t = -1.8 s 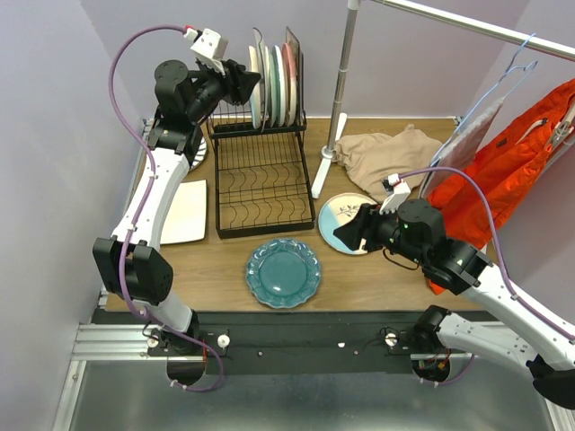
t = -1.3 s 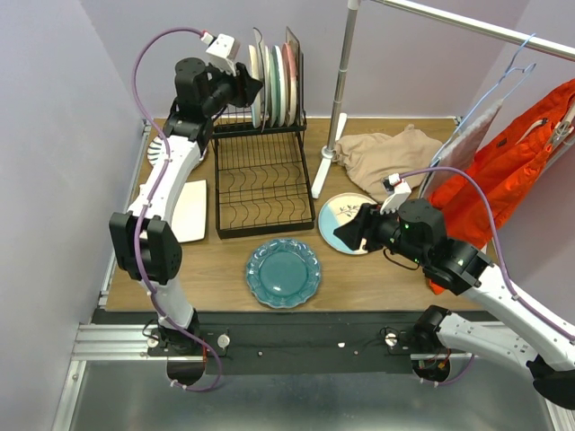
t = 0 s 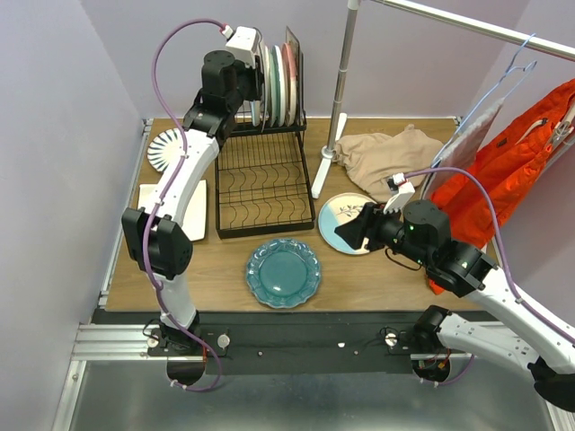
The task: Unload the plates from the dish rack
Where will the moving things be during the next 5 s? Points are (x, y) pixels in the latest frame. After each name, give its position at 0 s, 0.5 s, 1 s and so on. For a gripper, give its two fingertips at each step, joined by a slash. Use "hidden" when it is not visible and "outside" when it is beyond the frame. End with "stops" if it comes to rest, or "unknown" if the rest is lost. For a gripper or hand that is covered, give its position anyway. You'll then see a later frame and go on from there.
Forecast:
blue and cream round plate: (255, 87) (254, 86) (253, 86) (248, 78) (241, 78) (221, 95) (226, 158) (258, 209) (267, 219) (273, 225) (274, 227)
robot's left gripper: (252, 74)/(259, 75) (250, 77)/(256, 77) (249, 76)/(255, 76) (247, 61)/(252, 61) (241, 59)/(246, 59) (224, 64)/(229, 65) (242, 129)/(247, 131) (276, 207)/(280, 210) (291, 225)/(294, 228) (298, 233)/(300, 235) (300, 233)/(302, 236)
robot's right gripper: (336, 228)/(353, 225) (337, 228)/(353, 225) (337, 228)/(353, 225) (338, 228)/(355, 225) (341, 227)/(357, 224) (340, 227)/(356, 225) (338, 227)/(352, 229) (333, 177)/(350, 187) (310, 181)/(326, 186) (302, 185)/(316, 188) (300, 200)/(312, 203)

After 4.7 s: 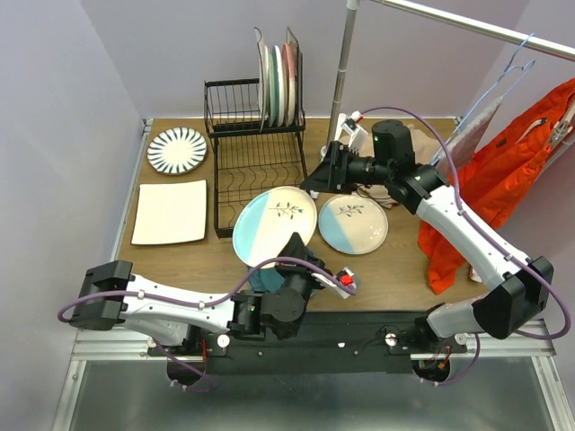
blue and cream round plate: (275, 227) (273, 227) (273, 225) (276, 216) (278, 207) (301, 198) (337, 203) (348, 210) (356, 216) (357, 220) (356, 226)
robot's left gripper: (298, 234)/(300, 237) (302, 236)/(304, 238) (301, 238)/(302, 240) (308, 233)/(321, 247) (327, 262)/(341, 280) (341, 238)/(359, 263) (283, 151)/(308, 166) (257, 151)/(281, 164) (253, 153)/(278, 165) stops
robot's right gripper: (300, 187)/(314, 190) (302, 204)/(305, 205) (301, 203)/(302, 203) (300, 199)/(300, 199) (305, 190)/(305, 191) (338, 194)/(338, 194) (373, 204)/(373, 205) (384, 216)/(385, 216) (390, 218)/(390, 219) (390, 224)/(390, 224) (386, 227)/(390, 232)

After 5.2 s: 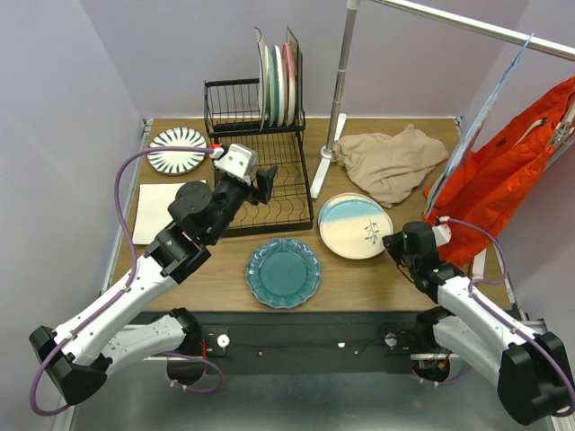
robot's left gripper: (251, 153)/(276, 165) (251, 153)/(276, 165) (251, 153)/(276, 166) (251, 153)/(276, 165) (251, 153)/(275, 165) (250, 154)/(274, 165) (239, 143)/(265, 153) (238, 68)/(261, 72) (264, 80)/(278, 83) (256, 81)/(266, 83) (256, 82)/(265, 84)
robot's right gripper: (385, 237)/(390, 243) (385, 240)/(390, 246) (385, 241)/(388, 244) (384, 233)/(390, 239) (384, 234)/(389, 238) (383, 237)/(387, 240) (372, 211)/(387, 221) (356, 210)/(379, 217) (354, 213)/(376, 217) stops

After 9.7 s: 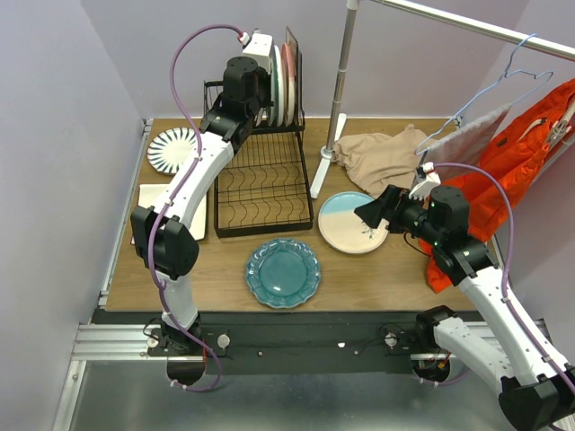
square white plate: (262, 80) (262, 79) (261, 78) (261, 76) (259, 71) (241, 61) (206, 80) (173, 132) (163, 172) (166, 186) (168, 198)
robot's left gripper: (261, 80)/(264, 81) (261, 79)/(265, 79) (261, 76)/(265, 77) (253, 68)/(256, 69) (259, 75)/(262, 77) (251, 61)/(254, 62) (217, 79)/(220, 80) (181, 134)/(185, 135) (176, 169)/(178, 170) (182, 182)/(185, 183) (184, 193)/(186, 194)
robot's right gripper: (357, 209)/(379, 212) (357, 209)/(379, 212) (356, 209)/(379, 212) (356, 209)/(378, 213) (356, 210)/(378, 213) (355, 210)/(377, 214) (355, 211)/(376, 216) (359, 217)/(379, 220) (360, 220)/(379, 222) (361, 221)/(380, 223) (365, 219)/(386, 219)

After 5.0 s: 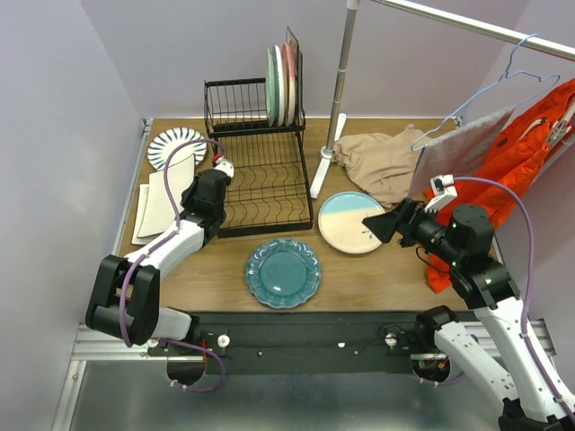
square white plate: (168, 198) (165, 199) (166, 199) (167, 205) (167, 207) (167, 207) (170, 207) (175, 206) stops
robot's left gripper: (184, 192)/(187, 193) (181, 195)/(183, 196) (182, 197)/(184, 198) (184, 202)/(186, 204) (185, 204)/(186, 205) (183, 205)/(186, 207) (182, 204)/(189, 208) (199, 191)/(209, 195) stops
robot's right gripper: (365, 219)/(386, 219) (366, 221)/(388, 221) (368, 221)/(390, 221) (370, 222)/(392, 222) (370, 223)/(392, 223) (371, 223)/(393, 223) (371, 224)/(393, 224) (373, 221)/(395, 221) stops

